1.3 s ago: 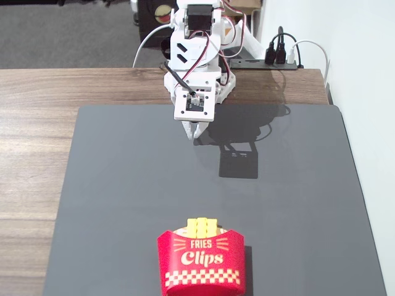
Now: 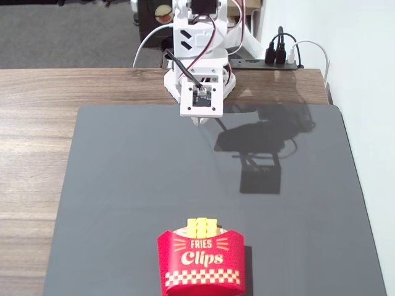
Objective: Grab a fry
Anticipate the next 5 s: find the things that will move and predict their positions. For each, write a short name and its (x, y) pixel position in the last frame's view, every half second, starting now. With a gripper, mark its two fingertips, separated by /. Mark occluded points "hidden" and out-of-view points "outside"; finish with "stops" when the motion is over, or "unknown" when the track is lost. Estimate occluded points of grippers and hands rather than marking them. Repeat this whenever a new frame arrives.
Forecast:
yellow fry clip: (212, 248) (212, 248) (212, 248) (212, 248) (212, 248) (213, 249) (214, 250) (213, 250) (214, 250) (215, 227) (211, 186)
gripper: (197, 124)/(197, 124) (189, 141)/(189, 141) (184, 179)/(221, 181) (199, 209)/(236, 210) (206, 223)/(242, 224) (210, 230)/(246, 231) (213, 234)/(248, 235) (211, 236)/(224, 237) (213, 236)/(218, 236) (212, 209)/(217, 209) (208, 165)/(213, 165)

